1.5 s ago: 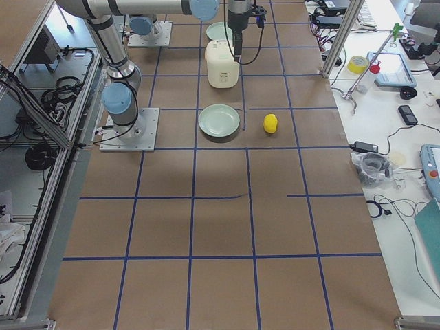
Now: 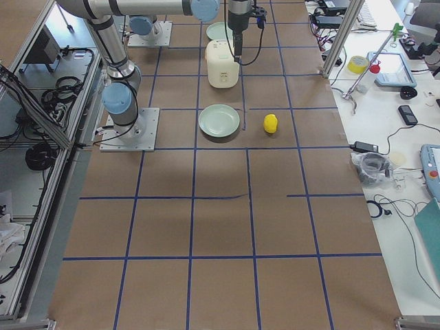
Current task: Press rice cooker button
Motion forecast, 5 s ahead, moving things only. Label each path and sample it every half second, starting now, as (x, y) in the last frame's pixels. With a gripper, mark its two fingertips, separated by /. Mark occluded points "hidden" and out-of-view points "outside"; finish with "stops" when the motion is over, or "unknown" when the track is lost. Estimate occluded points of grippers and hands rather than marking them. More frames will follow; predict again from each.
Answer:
black robot gripper: (236, 61)/(238, 61) (233, 57)/(234, 57) (229, 52)/(231, 52) (225, 47)/(227, 47) (224, 50)/(226, 50) (223, 53)/(225, 53) (223, 55)/(225, 55) stops

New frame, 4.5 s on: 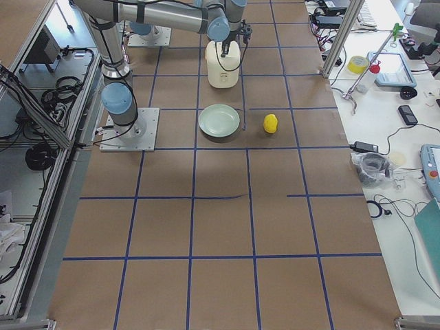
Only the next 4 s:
cream rice cooker lid: (222, 52) (222, 52) (222, 52) (222, 52) (222, 52) (222, 44) (223, 35) (223, 30) (222, 27)
black robot gripper: (223, 57)/(224, 57) (223, 58)/(224, 58) (222, 58)/(224, 58) (222, 58)/(224, 58) (221, 58)/(224, 58) (225, 50)/(227, 50) (229, 41)/(231, 41) (234, 43)/(235, 43) (238, 50)/(240, 50)

